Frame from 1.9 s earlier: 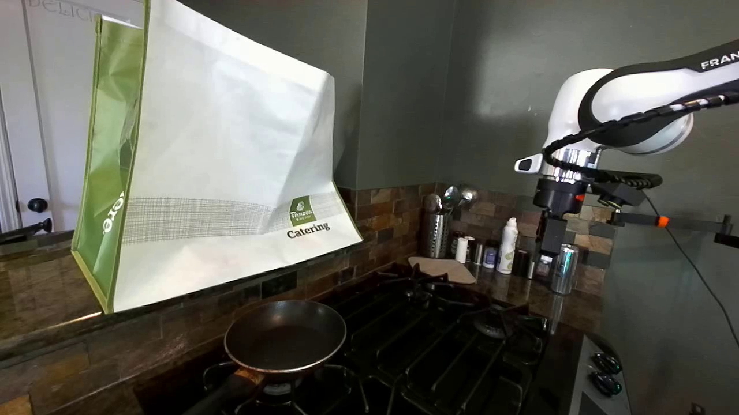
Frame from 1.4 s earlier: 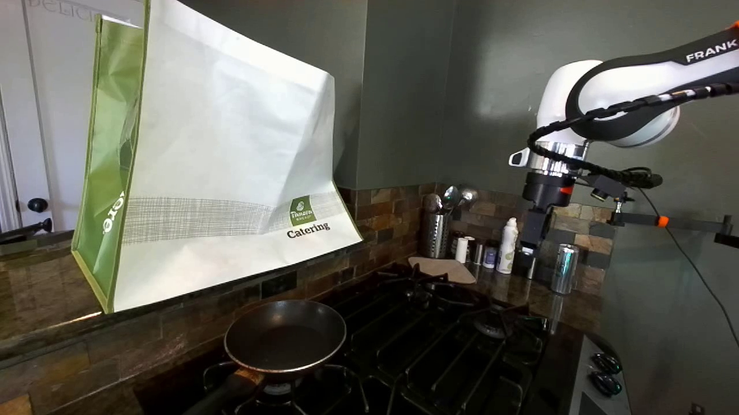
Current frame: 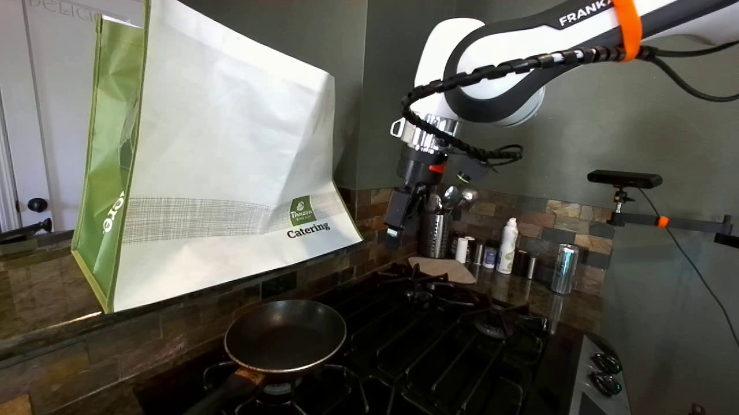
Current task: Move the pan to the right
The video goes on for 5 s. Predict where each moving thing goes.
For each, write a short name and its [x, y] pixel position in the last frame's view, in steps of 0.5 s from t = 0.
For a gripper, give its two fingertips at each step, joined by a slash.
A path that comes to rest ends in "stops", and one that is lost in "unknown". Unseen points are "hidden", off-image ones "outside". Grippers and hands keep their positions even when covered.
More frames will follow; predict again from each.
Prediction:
gripper: [409, 234]/[393, 248] [391, 242]/[383, 263] [383, 236]/[378, 259] [339, 227]/[349, 256] [278, 247]/[304, 281] [274, 248]/[301, 281] [227, 301]/[276, 340] [209, 345]/[265, 380] [210, 350]/[265, 384] [207, 359]/[265, 385] [184, 375]/[244, 397]

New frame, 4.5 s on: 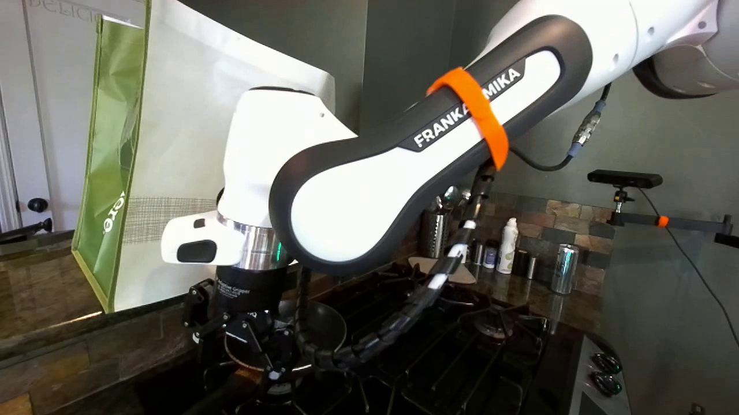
gripper: [208, 359]/[265, 386] [185, 373]/[245, 395] [187, 388]/[246, 402] [189, 400]/[237, 410] [205, 412]/outside outside outside outside [201, 406]/outside [207, 394]/[263, 405] [225, 402]/[250, 407]

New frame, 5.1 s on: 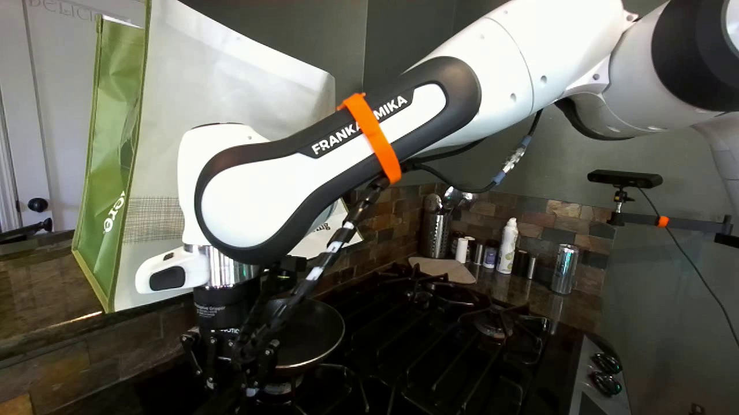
black frying pan: [275, 344] [283, 342] [297, 339] [306, 336] [315, 332] [330, 327] [344, 323] [352, 319] [366, 314] [380, 311] [388, 309]
gripper: [226, 402]/[249, 406] [234, 401]/[256, 406] [255, 393]/[276, 397] [260, 391]/[281, 395] [271, 383]/[290, 388] [284, 371]/[301, 377] [303, 368]/[320, 373] [305, 362]/[321, 368] [320, 348]/[334, 353] [337, 342]/[351, 348] [341, 340]/[355, 346]

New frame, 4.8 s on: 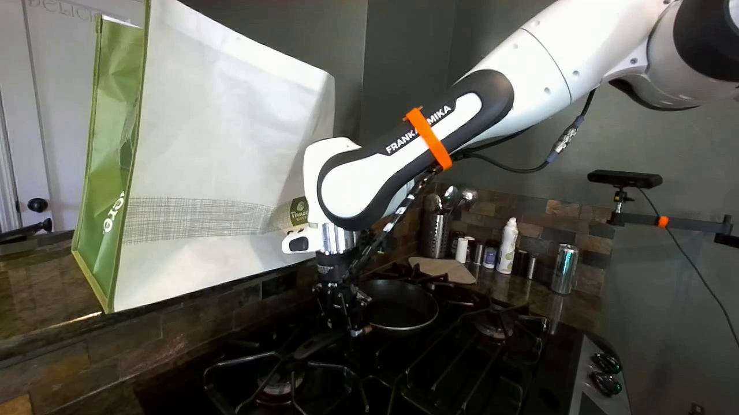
black frying pan: [387, 310] [389, 307] [397, 301] [414, 294] [417, 294] [424, 288] [424, 282] [425, 278] [428, 276] stops
gripper: [341, 340]/[355, 346] [343, 338]/[357, 344] [357, 331]/[371, 335] [378, 324]/[393, 328] [379, 323]/[393, 327] [389, 313]/[402, 316] [382, 299]/[395, 304] [383, 294]/[395, 299] [388, 290]/[400, 295] [392, 289]/[403, 294] [386, 279]/[409, 290]

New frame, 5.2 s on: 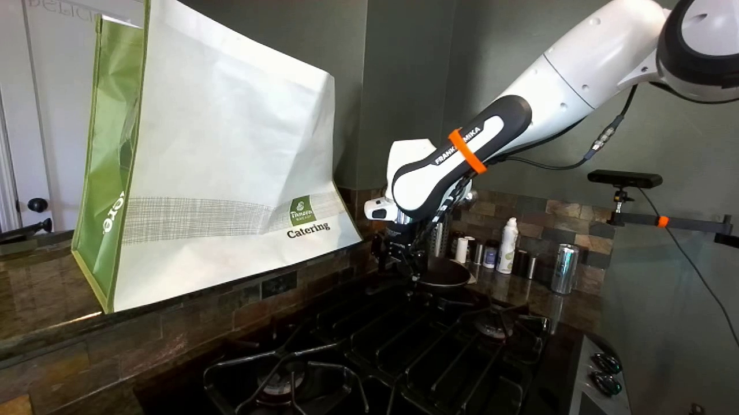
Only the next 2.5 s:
gripper: [383, 274]/[411, 287] [385, 280]/[411, 294] [406, 282]/[424, 298] [437, 271]/[444, 286] [458, 254]/[456, 267] [469, 249]/[461, 261]

